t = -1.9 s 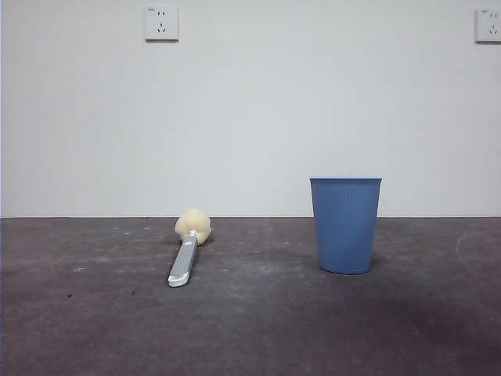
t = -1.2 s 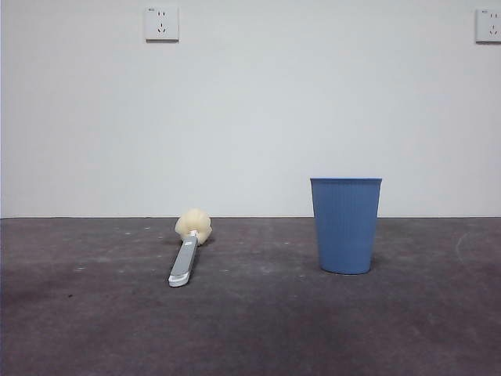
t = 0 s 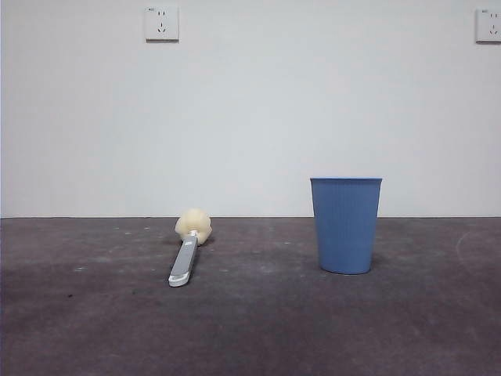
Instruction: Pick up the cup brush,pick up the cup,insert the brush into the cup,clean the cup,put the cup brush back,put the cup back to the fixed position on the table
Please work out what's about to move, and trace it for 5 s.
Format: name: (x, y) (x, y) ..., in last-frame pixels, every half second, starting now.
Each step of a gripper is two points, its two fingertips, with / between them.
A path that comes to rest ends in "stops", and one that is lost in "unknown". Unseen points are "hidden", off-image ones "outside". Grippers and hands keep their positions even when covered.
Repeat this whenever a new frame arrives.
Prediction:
cup brush with sponge head: (189, 244) (189, 244) (189, 244) (189, 244) (188, 245) (185, 247) (174, 244) (145, 97) (94, 15) (88, 21) (88, 22)
left gripper: outside outside (95, 123)/(160, 101) (143, 225)/(211, 215) (140, 262)/(207, 260) (152, 264)/(184, 268) (140, 260)/(157, 268) (99, 110)/(115, 116) (37, 32)/(51, 32) (20, 35)/(35, 36) (17, 36)/(32, 37)
right gripper: outside outside outside outside outside outside outside (422, 14)/(476, 86) (338, 174)/(411, 195) (320, 214)/(388, 224) (314, 219)/(373, 225)

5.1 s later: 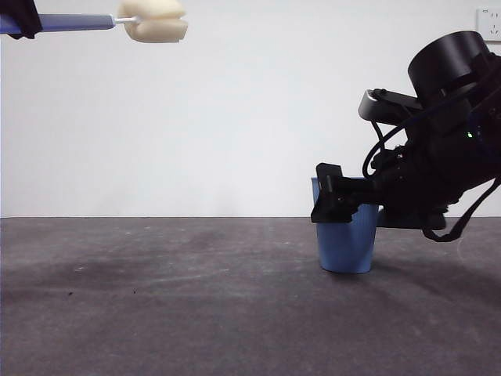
cup brush with sponge head: (88, 22) (100, 32) (141, 75) (180, 135) (197, 160) (209, 191) (208, 196) (222, 175) (231, 174) (196, 149) (137, 80)
blue ribbed plastic cup: (346, 224) (348, 198) (390, 163) (416, 168) (383, 199) (357, 210) (343, 208) (392, 201) (363, 198) (395, 180) (437, 138)
left gripper: (17, 36)/(32, 37) (17, 46)/(30, 48) (28, 85)/(37, 88) (53, 141)/(61, 142) (62, 170)/(71, 172) (106, 197)/(115, 199) (122, 198)/(131, 201) (108, 173)/(117, 175) (164, 173)/(175, 174) (88, 145)/(101, 147) (25, 76)/(35, 80)
right gripper: (313, 219)/(371, 224) (315, 196)/(375, 196) (366, 185)/(391, 177) (408, 207)/(416, 192) (392, 242)/(393, 221) (374, 257)/(372, 233) (362, 260)/(358, 233) (414, 251)/(403, 224) (388, 251)/(376, 222) (409, 229)/(402, 203) (437, 176)/(443, 159)

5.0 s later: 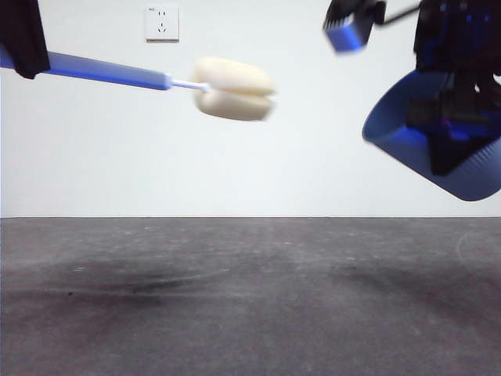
cup brush with sponge head: (135, 77) (157, 156) (180, 240) (181, 249) stops
blue ribbed plastic cup: (438, 136) (396, 40) (380, 27) (375, 64) (361, 157) (349, 212) (347, 224) stops
left gripper: (23, 74)/(32, 77) (110, 168)/(129, 176) (149, 256)/(169, 265) (151, 231)/(179, 232) (147, 133)/(197, 116) (90, 39)/(146, 20) (69, 23)/(123, 0) (64, 27)/(118, 0) (46, 40)/(98, 11) (50, 39)/(60, 34) (53, 33)/(63, 27)
right gripper: (438, 174)/(445, 157) (359, 42)/(432, 40) (342, 16)/(412, 31) (338, 56)/(405, 67) (328, 157)/(388, 160) (318, 214)/(376, 210) (318, 227)/(375, 222) (314, 213)/(379, 209) (379, 109)/(455, 134) (467, 53)/(478, 61) (468, 53)/(478, 60)

